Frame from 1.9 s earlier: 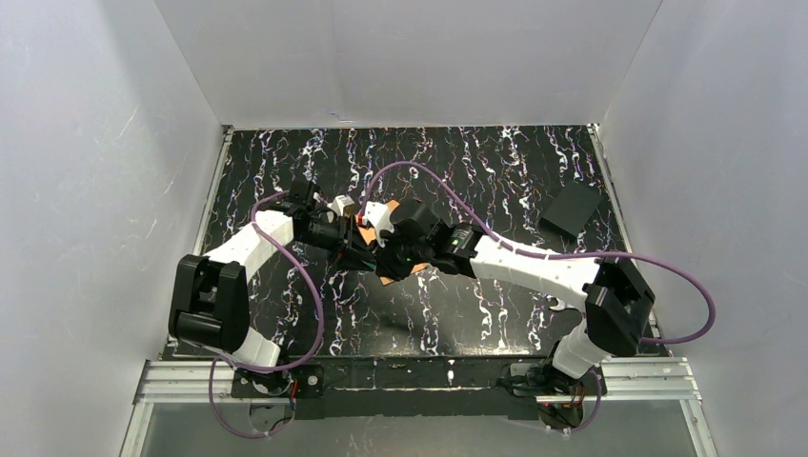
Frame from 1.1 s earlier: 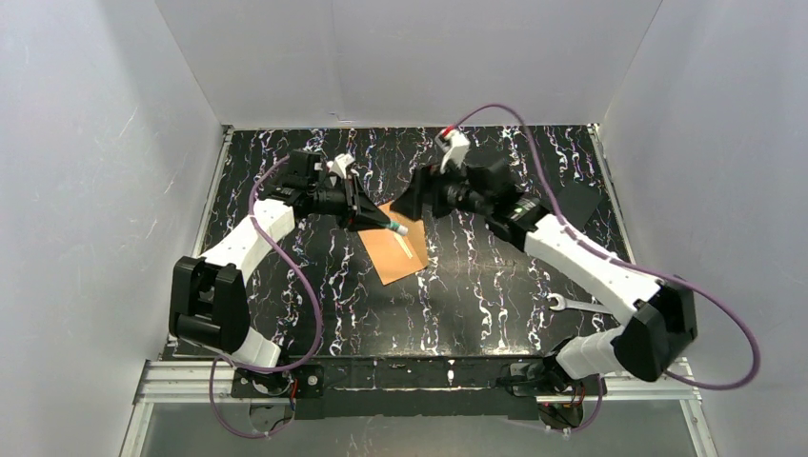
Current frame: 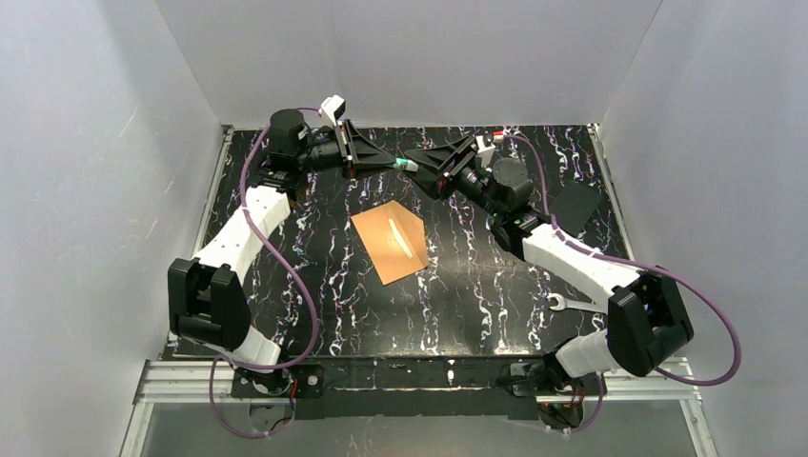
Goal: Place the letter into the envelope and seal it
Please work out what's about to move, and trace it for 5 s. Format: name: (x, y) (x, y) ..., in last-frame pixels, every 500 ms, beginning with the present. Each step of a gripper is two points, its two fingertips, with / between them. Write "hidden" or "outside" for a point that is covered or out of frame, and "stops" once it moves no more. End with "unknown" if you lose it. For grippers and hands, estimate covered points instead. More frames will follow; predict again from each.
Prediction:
green and white glue stick: (400, 163) (391, 165) (378, 170) (370, 180) (376, 214) (379, 222) (375, 240) hidden hidden hidden hidden
small white glue cap: (412, 167) hidden hidden hidden (490, 244) (490, 244) (490, 244) hidden hidden hidden hidden
robot's left gripper: (396, 164)/(397, 160) (393, 164)/(394, 160) (360, 166)/(360, 161) (368, 185)/(368, 180) (373, 214)/(376, 211) (372, 223)/(375, 220) (372, 240)/(376, 237) (376, 246)/(379, 244) (377, 235)/(380, 233) (373, 199)/(376, 197) (377, 187)/(380, 186)
robot's right gripper: (407, 152)/(406, 167) (407, 160)/(407, 165) (439, 154)/(439, 157) (468, 207)/(473, 209) (485, 245)/(495, 246) (480, 242)/(499, 244) (393, 235)/(407, 224) (376, 255)/(384, 240) (376, 243)/(378, 240) (363, 214)/(366, 213) (353, 207)/(360, 207)

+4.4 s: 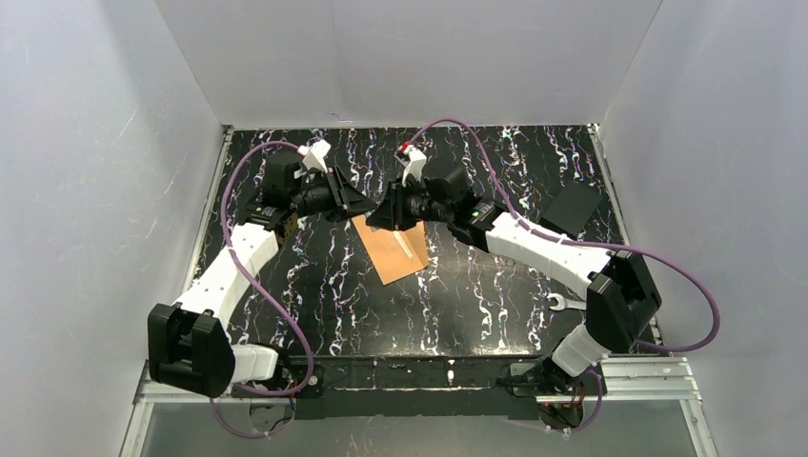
robot's left gripper: (375, 207)/(378, 205) (375, 187)/(378, 186) (377, 189)/(381, 186) (377, 192)/(379, 191) (378, 192)/(380, 191) (375, 189)/(377, 187) (374, 194)/(377, 192) (379, 197)/(381, 197) (382, 196)/(382, 198) (381, 197)/(381, 199) (367, 177)/(370, 179)
robot's right gripper: (367, 220)/(370, 219) (350, 207)/(359, 207) (355, 206)/(359, 206) (352, 209)/(364, 208) (363, 205)/(371, 204) (364, 209)/(367, 209) (361, 205)/(364, 205) (391, 180)/(403, 177) (373, 181)/(377, 178) (368, 180)/(368, 179) (366, 163)/(366, 163)

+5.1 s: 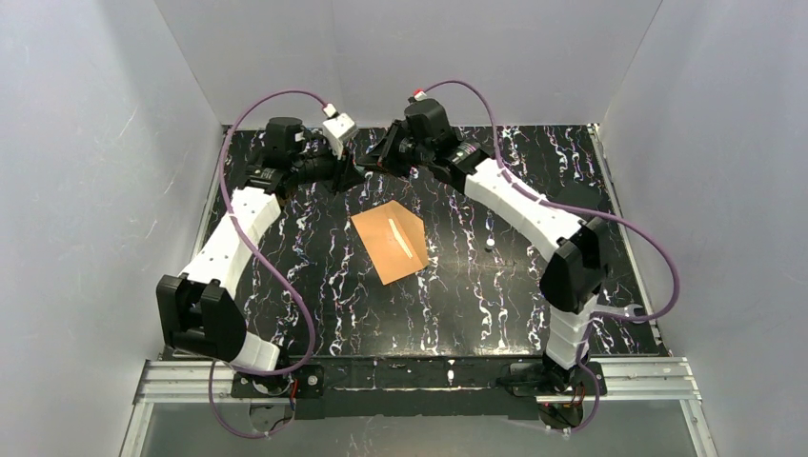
green and white glue stick: hidden (366, 164) (381, 162) (382, 168) (383, 167) (377, 158) (377, 158) (388, 158) (389, 157) (377, 154) (379, 156)
robot's left gripper: (362, 174)/(366, 178) (373, 170)/(376, 174) (394, 175)/(395, 176) (396, 182)/(395, 183) (395, 177)/(396, 178) (372, 159)/(375, 164) (385, 163)/(388, 167) (402, 169)/(403, 171) (402, 166)/(403, 168) (387, 155)/(389, 160) (385, 156)/(388, 161)
robot's right gripper: (365, 163)/(365, 163) (376, 142)/(390, 155) (397, 163)/(402, 157) (388, 161)/(390, 158) (383, 158)/(383, 158) (375, 153)/(376, 154) (382, 146)/(399, 157) (387, 146)/(390, 146) (388, 147)/(389, 147) (378, 140)/(380, 141) (382, 131)/(397, 144)

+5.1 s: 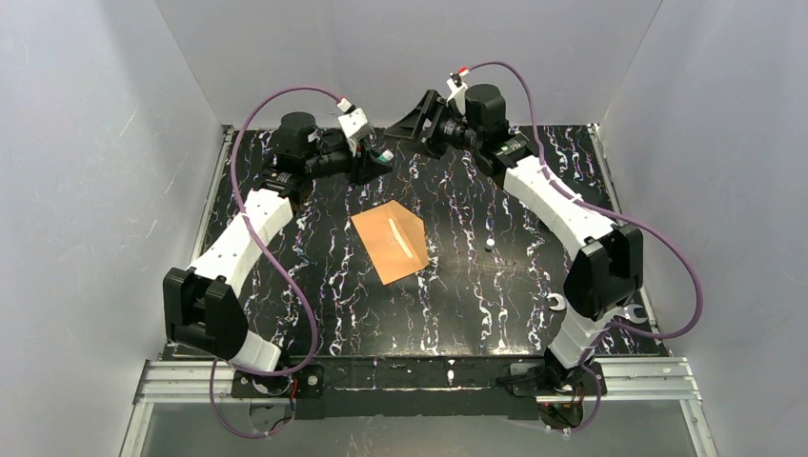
green and white glue stick: (381, 158) (384, 157) (384, 158) (384, 157) (383, 157) (383, 160) (383, 159) hidden hidden (409, 170) hidden
robot's left gripper: (390, 162)/(392, 167) (393, 160)/(396, 165) (385, 156)/(392, 166) (381, 166)/(384, 172) (383, 170)/(384, 173) (383, 171)/(384, 173) (384, 166)/(385, 169) (390, 171)/(391, 174) (390, 167)/(392, 170) (349, 165)/(373, 180) (355, 211)/(365, 203)
robot's right gripper: (386, 132)/(400, 144) (384, 147)/(393, 153) (386, 151)/(389, 153) (389, 146)/(392, 149) (387, 146)/(390, 149) (385, 151)/(389, 154) (377, 152)/(389, 161) (377, 159)/(383, 164) (380, 158)/(383, 161) (398, 160)/(402, 160) (387, 194)/(392, 192)

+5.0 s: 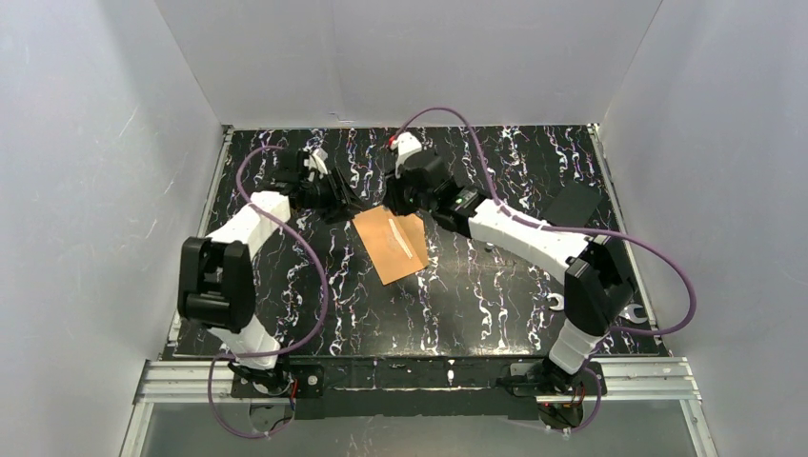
robot's left gripper: (356, 215)/(366, 207) (375, 223)/(380, 219) (375, 231)/(378, 228) (372, 234)/(374, 232) (373, 234)/(373, 233) (376, 230)/(376, 229) (377, 229)/(377, 228) stops
robot's right gripper: (387, 199)/(392, 197) (390, 239)/(395, 236) (388, 237)/(393, 234) (390, 238)/(395, 235) (386, 227)/(390, 224) (392, 237)/(396, 234) (393, 243)/(397, 240) (388, 228)/(393, 226) (391, 244)/(395, 241) (390, 231)/(395, 228) (391, 225)/(396, 223)

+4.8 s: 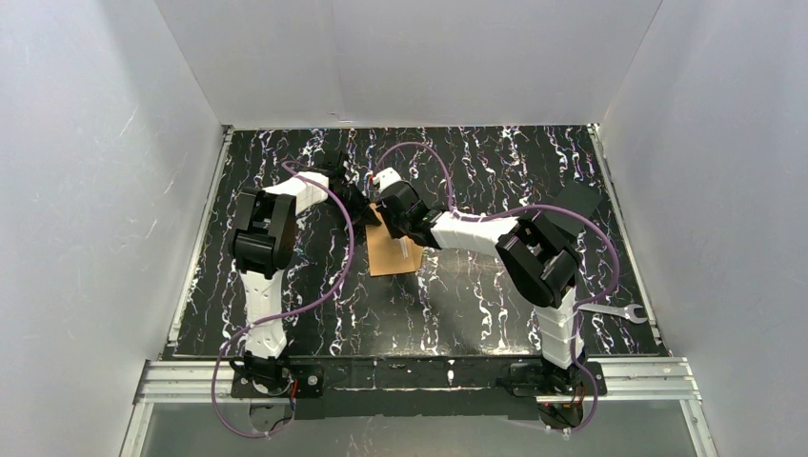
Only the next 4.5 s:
green and white glue stick: (404, 244) (403, 235) (453, 237) (480, 244) (489, 251) stops
robot's left gripper: (378, 223)/(378, 223) (379, 223)/(379, 222) (372, 222)/(384, 213) (356, 236)/(376, 224) (357, 238)/(377, 227) (361, 231)/(370, 226) (373, 235)/(377, 232) stops
robot's right gripper: (391, 225)/(396, 222) (396, 214)/(400, 212) (442, 203)/(446, 205) (479, 251)/(482, 256) (485, 243)/(491, 255) (498, 219)/(501, 224) (451, 218)/(451, 218) (413, 225)/(413, 225) (397, 231)/(397, 231) (392, 234)/(396, 233)

